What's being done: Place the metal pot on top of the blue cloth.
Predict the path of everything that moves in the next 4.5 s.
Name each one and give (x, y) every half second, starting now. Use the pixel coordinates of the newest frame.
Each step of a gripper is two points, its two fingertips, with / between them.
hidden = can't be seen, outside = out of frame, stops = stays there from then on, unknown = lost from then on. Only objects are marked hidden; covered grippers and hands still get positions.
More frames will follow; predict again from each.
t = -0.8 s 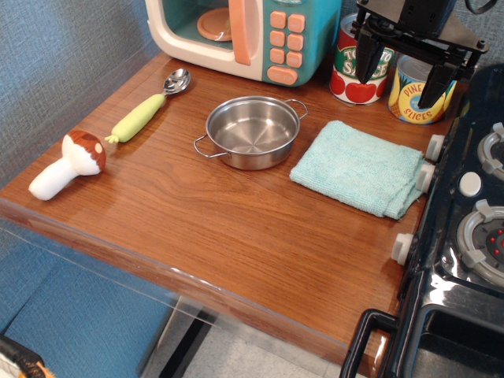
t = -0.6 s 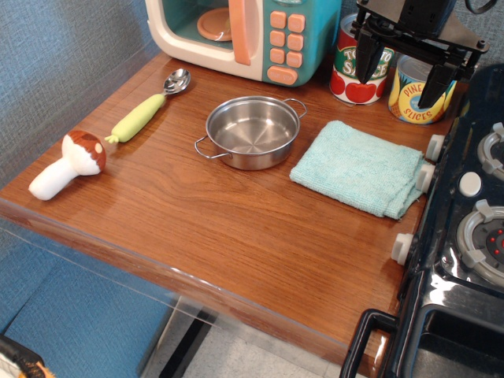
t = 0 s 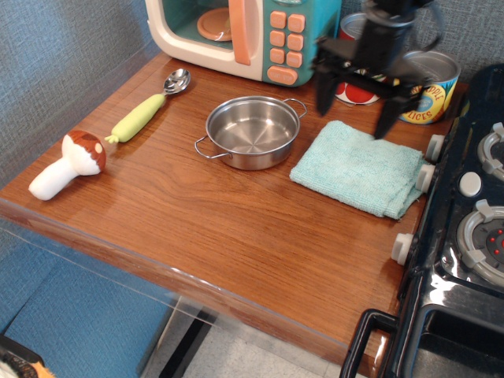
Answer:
metal pot: (253, 132) (252, 132) (247, 130) (243, 129) (246, 116) (250, 101) (329, 105) (361, 126) (351, 143) (357, 159)
black robot gripper: (322, 114)/(378, 139) (268, 129)/(315, 153) (261, 137)/(297, 155) (253, 144)/(279, 157) (264, 125)/(282, 135) (279, 100)/(289, 106) (361, 104)/(370, 111) (392, 127)/(402, 133) (382, 144)/(393, 152) (384, 151)/(406, 161)

